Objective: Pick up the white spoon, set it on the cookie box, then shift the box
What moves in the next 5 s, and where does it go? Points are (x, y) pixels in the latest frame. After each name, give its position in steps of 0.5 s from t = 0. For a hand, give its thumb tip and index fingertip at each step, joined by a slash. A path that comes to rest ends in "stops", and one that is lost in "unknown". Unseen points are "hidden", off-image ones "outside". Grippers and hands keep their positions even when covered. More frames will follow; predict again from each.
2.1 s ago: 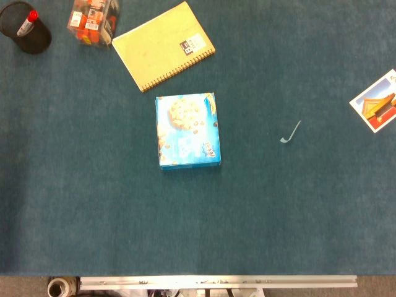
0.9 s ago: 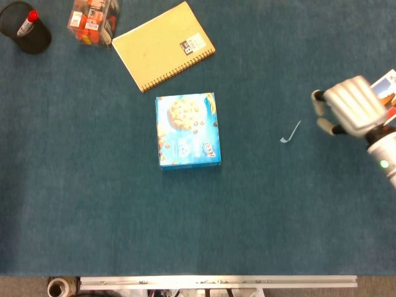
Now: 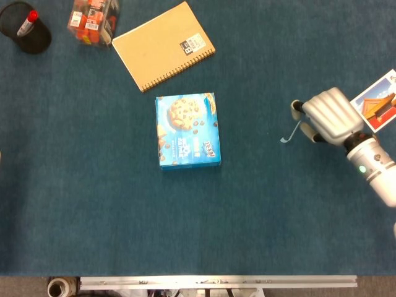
pale blue curled paper strip: (291, 134) (291, 134) (291, 134) (291, 134) (291, 134) (291, 134) (291, 132) (288, 128) (266, 111) (250, 110) hidden
left robot hand: outside (1, 154)/(0, 118) (1, 157)/(0, 121) outside (1, 158)/(0, 122) outside outside outside outside (4, 162)/(0, 124) (5, 163)/(0, 124)
right robot hand: (302, 125)/(297, 118) (303, 131)/(296, 124) (299, 134)/(294, 127) (298, 134)/(292, 128) (299, 134)/(293, 127) (295, 129)/(291, 125) (297, 129)/(295, 126) (294, 126)/(292, 123) (273, 106)/(271, 104) (239, 112)/(236, 109) (210, 119)/(207, 116)

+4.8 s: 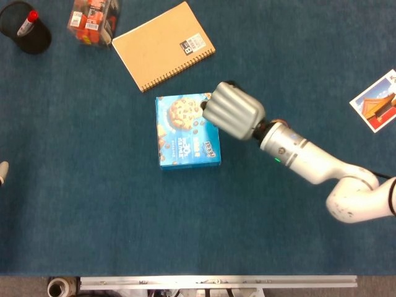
left robot hand: (5, 163)/(0, 124) (4, 164)/(0, 125) (2, 164)/(0, 126) (1, 165)/(0, 127) (1, 165)/(0, 127) (1, 165)/(0, 127) outside (2, 154)/(0, 118) (37, 137)/(53, 100) (85, 127)/(110, 104) (133, 128)/(160, 109)
right robot hand: (216, 119)/(212, 116) (202, 119)/(198, 116) (194, 124)/(190, 121) (191, 126)/(187, 123) (190, 127)/(181, 114) (193, 127)/(172, 106) (196, 129)/(169, 111) (222, 122)/(193, 86) (307, 72)/(285, 47) (362, 50)/(343, 32) (370, 53)/(351, 36)

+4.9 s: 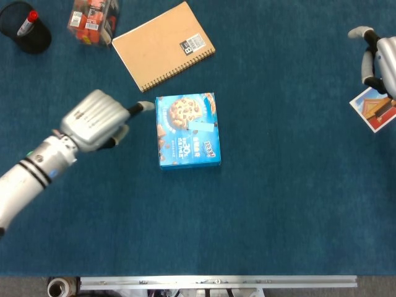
pale blue curled paper strip: (200, 126) (200, 126) (200, 126) (200, 125) (195, 123) (191, 124) stops
left robot hand: (126, 127)/(153, 107) (159, 132)/(185, 116) (164, 136)/(189, 120) (168, 139)/(191, 124) (165, 141)/(187, 127) (164, 142)/(187, 127) (162, 141)/(185, 126) (161, 143)/(183, 128) (161, 143)/(184, 128) (163, 142)/(185, 127) (165, 142)/(187, 127)
right robot hand: (368, 52)/(350, 35) (376, 58)/(358, 41) (380, 59)/(363, 41) (385, 59)/(368, 41) (388, 59)/(371, 41) (392, 59)/(374, 41) (392, 59)/(375, 41) (393, 60)/(376, 42) (395, 61)/(379, 42) (395, 61)/(381, 42) (395, 64)/(383, 43)

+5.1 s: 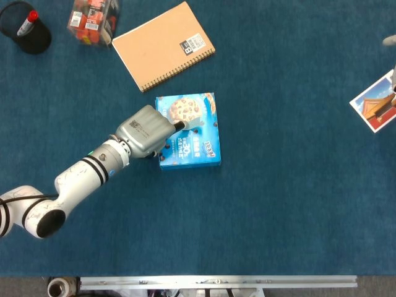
pale blue curled paper strip: (192, 124) (186, 123) (181, 125) (179, 125) (178, 126) stops
blue cookie box: (188, 131) (185, 131) (183, 131) (180, 132) (178, 132) stops
left robot hand: (166, 142)/(187, 127) (158, 142)/(180, 125) (152, 146)/(175, 129) (146, 137)/(170, 118) (140, 136)/(163, 117) (141, 144)/(163, 126) (150, 145)/(171, 129) (150, 145)/(171, 129) (150, 147)/(170, 131) (143, 139)/(165, 121) (104, 119)/(128, 90)

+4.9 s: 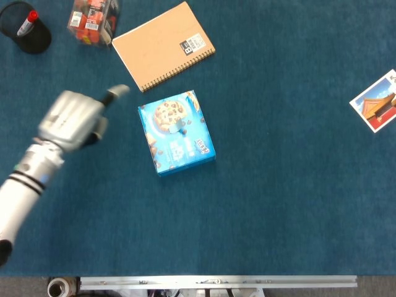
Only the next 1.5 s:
left robot hand: (104, 119)/(128, 90) outside outside (9, 139)/(1, 89)

